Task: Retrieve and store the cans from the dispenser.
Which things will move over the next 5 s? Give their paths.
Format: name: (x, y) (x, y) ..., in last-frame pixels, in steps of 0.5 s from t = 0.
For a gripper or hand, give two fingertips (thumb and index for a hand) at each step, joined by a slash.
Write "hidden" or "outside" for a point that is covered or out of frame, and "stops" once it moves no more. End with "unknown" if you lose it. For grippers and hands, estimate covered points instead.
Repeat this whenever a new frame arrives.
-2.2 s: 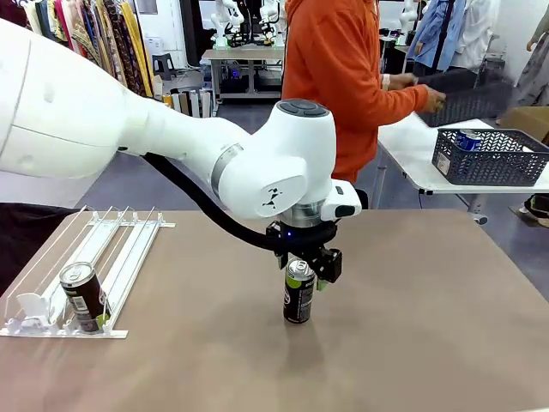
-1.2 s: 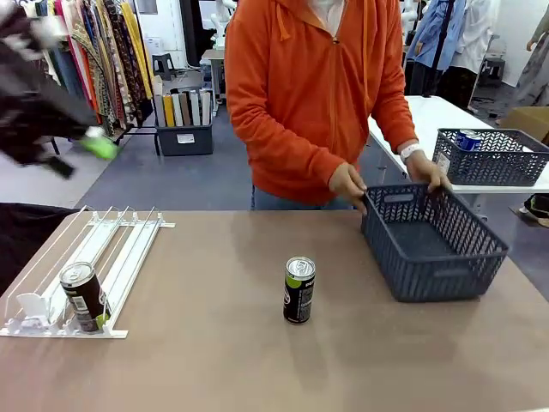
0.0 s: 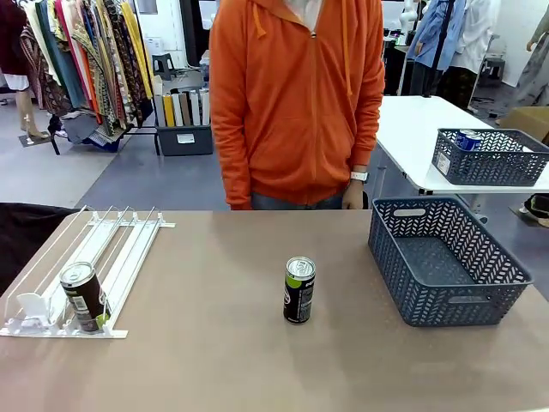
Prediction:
black and green soda can: (298, 290) (298, 290) (298, 290) (298, 290) (303, 291) (371, 261) (438, 231) stops
black and green soda can: (86, 297) (86, 297) (86, 297) (86, 297) (86, 297) (86, 297) (86, 297) (86, 297) (82, 293) (66, 272) (49, 250)
hand on the left: (250, 227)/(243, 236) (264, 216)/(259, 228) (272, 211)/(267, 225) (298, 210)/(292, 223) (312, 249)/(313, 267) (383, 233)/(385, 251) (449, 205)/(450, 221) (406, 193)/(403, 205) (285, 197)/(280, 201) (281, 203)/(276, 209) (277, 209)/(272, 218)
hand on the right: (346, 209)/(353, 218) (366, 205)/(371, 215) (371, 206)/(376, 217) (360, 209)/(367, 219) (354, 208)/(360, 217) (353, 207)/(359, 214) (354, 206)/(361, 212) (365, 206)/(371, 214) (376, 208)/(381, 218) stops
robot's left gripper: outside outside (19, 231)/outside (69, 241)/(15, 236) (89, 249)/(39, 246) (104, 276)/(58, 278) (107, 285)/(60, 289) (104, 288)/(66, 291) (100, 288)/(68, 291) (78, 250)/(43, 251) (48, 219)/(7, 221)

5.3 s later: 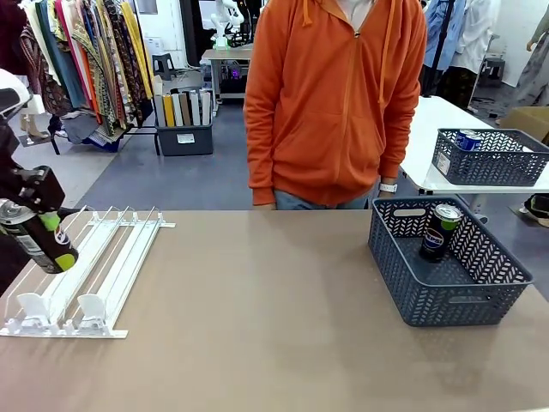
black and green soda can: (39, 237) (96, 231) (238, 241) (271, 274) (271, 279) (271, 279) (287, 268) (361, 233) (403, 229) stops
hand on the left: (274, 213)/(269, 223) (262, 213)/(256, 224) outside outside outside outside (297, 229)/(276, 253) (375, 208)/(367, 226) (389, 209)/(380, 223) (303, 204)/(296, 210) (275, 208)/(269, 217)
hand on the right: (377, 207)/(383, 217) (356, 208)/(363, 216) (333, 209)/(341, 218) (316, 210)/(324, 219) (314, 210)/(322, 219) (321, 209)/(330, 217) (336, 206)/(347, 213) (353, 204)/(360, 212) (364, 204)/(370, 213) (374, 206)/(379, 216) (375, 206)/(380, 217)
robot's left gripper: (54, 226)/(14, 228) (109, 214)/(74, 213) (265, 238)/(239, 227) (285, 276)/(262, 264) (287, 269)/(260, 256) (289, 223)/(249, 211) (141, 181)/(107, 193) (8, 196)/(15, 231) (18, 197)/(20, 231) stops

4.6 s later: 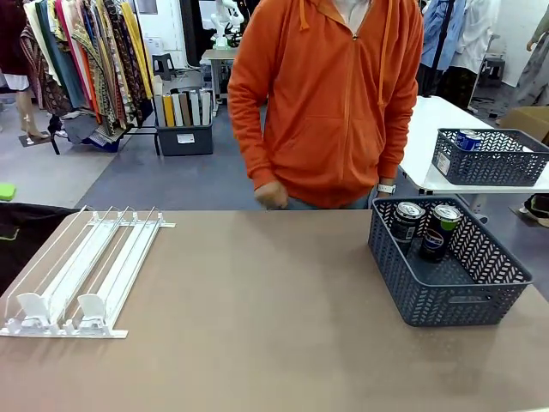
black and green soda can: (440, 233) (440, 233) (440, 233) (438, 228) (432, 193) (444, 101) (411, 112) (427, 121) stops
black and green soda can: (404, 229) (404, 229) (404, 229) (403, 225) (405, 193) (443, 106) (412, 118) (427, 128) stops
dark gray plastic basket: (447, 260) (447, 260) (447, 260) (445, 255) (442, 214) (471, 106) (430, 116) (445, 128) stops
hand on the left: (286, 203)/(280, 207) (272, 210)/(266, 219) (298, 204)/(292, 217) (373, 192)/(369, 217) (386, 169)/(387, 195) (443, 98)/(448, 110) (411, 111)/(414, 125) (402, 150)/(396, 163) (320, 209)/(314, 220) (271, 210)/(265, 220) (267, 214)/(262, 225)
hand on the right: (376, 207)/(381, 217) (375, 206)/(380, 216) (393, 197)/(405, 209) (430, 189)/(465, 203) (424, 166)/(441, 164) (423, 87)/(433, 85) (398, 98)/(406, 101) (390, 119)/(391, 128) (372, 189)/(378, 196) (365, 209)/(371, 216) (368, 211)/(375, 220)

